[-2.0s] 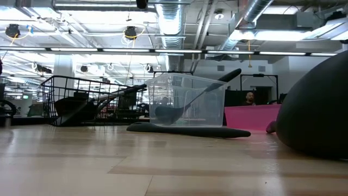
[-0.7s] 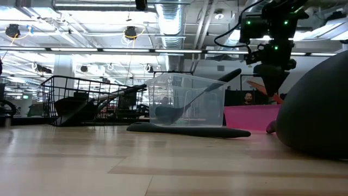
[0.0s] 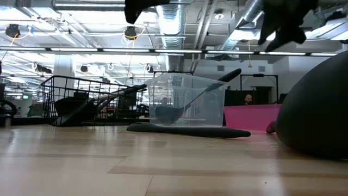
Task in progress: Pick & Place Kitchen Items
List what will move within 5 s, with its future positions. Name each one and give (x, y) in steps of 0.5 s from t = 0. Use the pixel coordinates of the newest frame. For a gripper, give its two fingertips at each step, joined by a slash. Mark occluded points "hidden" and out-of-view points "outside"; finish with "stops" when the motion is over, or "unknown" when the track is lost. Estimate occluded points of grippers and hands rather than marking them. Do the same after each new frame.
black slotted spoon: (188, 131) (188, 131) (188, 131) (188, 131) (184, 131) (172, 130) (158, 116) (150, 12) hidden hidden hidden
robot's left gripper: (169, 0)/outside (180, 65)/(182, 52) (196, 97)/(198, 94) (212, 115)/(215, 113) (227, 135)/(231, 136) (226, 152)/(227, 153) (229, 128)/(231, 126) outside outside outside outside
robot's right gripper: (258, 45)/(264, 52) (264, 23)/(268, 34) (264, 23)/(268, 34) (268, 18)/(271, 30) (272, 15)/(274, 28) (272, 15)/(274, 28) (272, 15)/(273, 27) (272, 15)/(273, 27) (263, 0)/(263, 14) outside/(257, 3) outside/(255, 13)

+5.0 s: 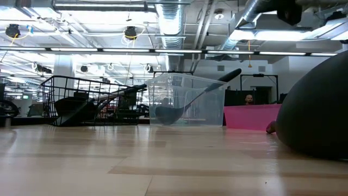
robot's right gripper: outside/(256, 11) (249, 8)/(251, 21) (249, 10)/(252, 22) (248, 8)/(251, 21) outside outside/(227, 3) outside outside/(211, 1) outside outside outside

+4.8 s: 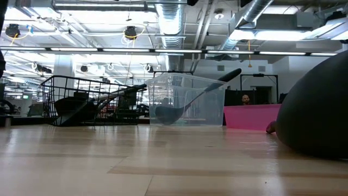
black slotted spoon: hidden hidden hidden hidden hidden hidden hidden hidden (195, 35) (187, 66) (180, 89)
robot's right gripper: outside outside outside outside outside outside outside outside outside (193, 33)/(193, 34) (185, 46)/(185, 46)

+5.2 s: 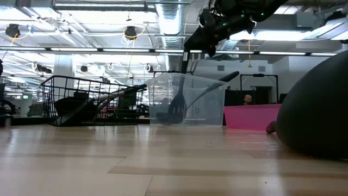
black slotted spoon: (180, 91) (181, 98) (183, 105) (184, 110) stops
large black ladle: (314, 111) (314, 111) (314, 111) (314, 110) (313, 107) (312, 104) (270, 98) (194, 37) hidden hidden hidden
robot's left gripper: outside outside outside (273, 15)/outside (321, 54)/(330, 28) (320, 95)/(324, 80) (317, 89)/(317, 89) outside outside outside outside
robot's right gripper: (185, 45)/(185, 46) (196, 40)/(199, 46) (235, 24)/(239, 31) (245, 25)/(247, 33) (248, 21)/(248, 31) (249, 19)/(248, 29) (251, 20)/(250, 31) (264, 3)/(262, 18) outside outside outside

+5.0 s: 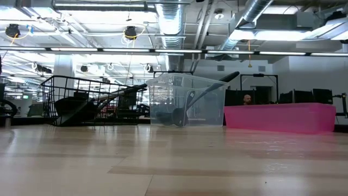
large black ladle: hidden hidden hidden hidden hidden (236, 21) (207, 63) (196, 71) (190, 90) (188, 97) (188, 97)
robot's right gripper: outside outside outside outside outside (257, 45)/(257, 43) (257, 70)/(255, 67) (246, 69)/(244, 65) (245, 67)/(242, 56) (243, 8)/(247, 10) outside

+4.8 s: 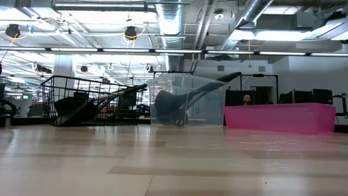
robot's left gripper: outside outside outside (83, 9)/(83, 9) (81, 35)/(81, 35) (81, 34)/(81, 34) (81, 34)/(81, 34) (81, 34)/(81, 33) (81, 32)/(81, 32) stops
robot's right gripper: outside outside outside (280, 24)/(280, 24) (277, 43)/(277, 43) stops

